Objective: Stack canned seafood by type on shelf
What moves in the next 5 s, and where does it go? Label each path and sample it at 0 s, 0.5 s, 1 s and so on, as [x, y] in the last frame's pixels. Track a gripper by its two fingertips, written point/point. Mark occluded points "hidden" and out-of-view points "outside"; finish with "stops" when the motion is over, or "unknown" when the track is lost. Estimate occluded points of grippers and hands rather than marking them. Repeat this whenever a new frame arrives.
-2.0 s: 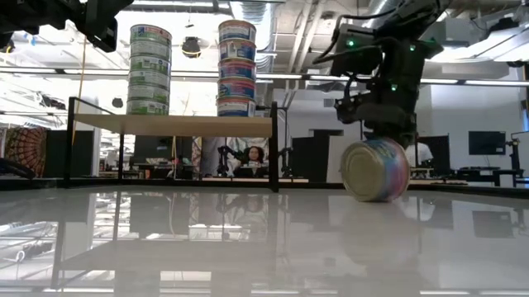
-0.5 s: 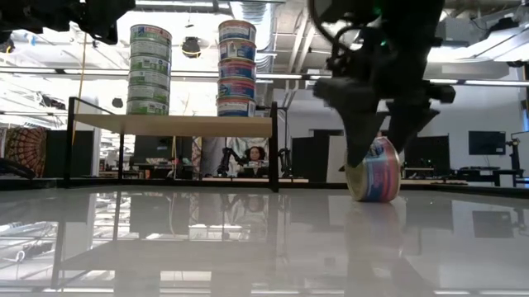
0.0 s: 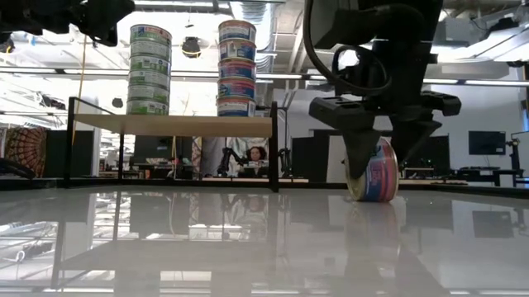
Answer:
pink and blue seafood can: [372, 169] [340, 103] [309, 36] [298, 11] [294, 2] [243, 0] [241, 4] [241, 7] [241, 7] [240, 7] [238, 13]
robot's left gripper: [129, 5]/outside [128, 14]/outside [135, 19]/[114, 6] outside outside outside stops
robot's right gripper: [356, 177]/[391, 168] [370, 161]/[387, 151] [330, 70]/[336, 55] [309, 13]/outside outside [264, 4]/outside [253, 12]/outside [261, 23]/[254, 8] [258, 26]/[250, 11] [258, 27]/[248, 6] [255, 25]/[243, 2]

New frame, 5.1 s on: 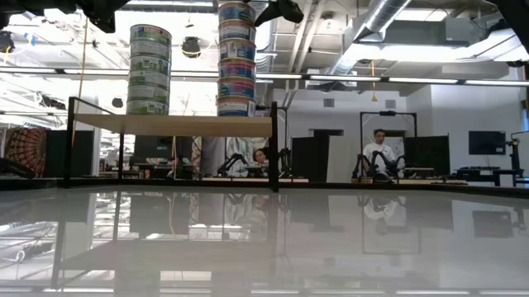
robot's left gripper: outside outside outside outside outside outside outside [83, 27]/[42, 10] [92, 50]/[55, 33] [100, 53]/[69, 41] [100, 53]/[69, 42]
robot's right gripper: [256, 25]/[244, 3] [265, 13]/outside outside outside [348, 2]/[349, 19] [360, 24]/[356, 47] [375, 41]/[368, 65] [389, 49]/[379, 72] [380, 77]/[375, 100] [386, 94]/[382, 121] [389, 109]/[385, 133]

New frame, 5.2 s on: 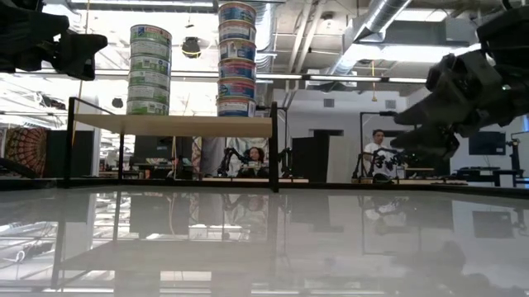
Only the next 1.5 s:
robot's right gripper: [392, 122]/[389, 144] [403, 153]/[401, 168] [406, 158]/[404, 172] [406, 158]/[404, 172]

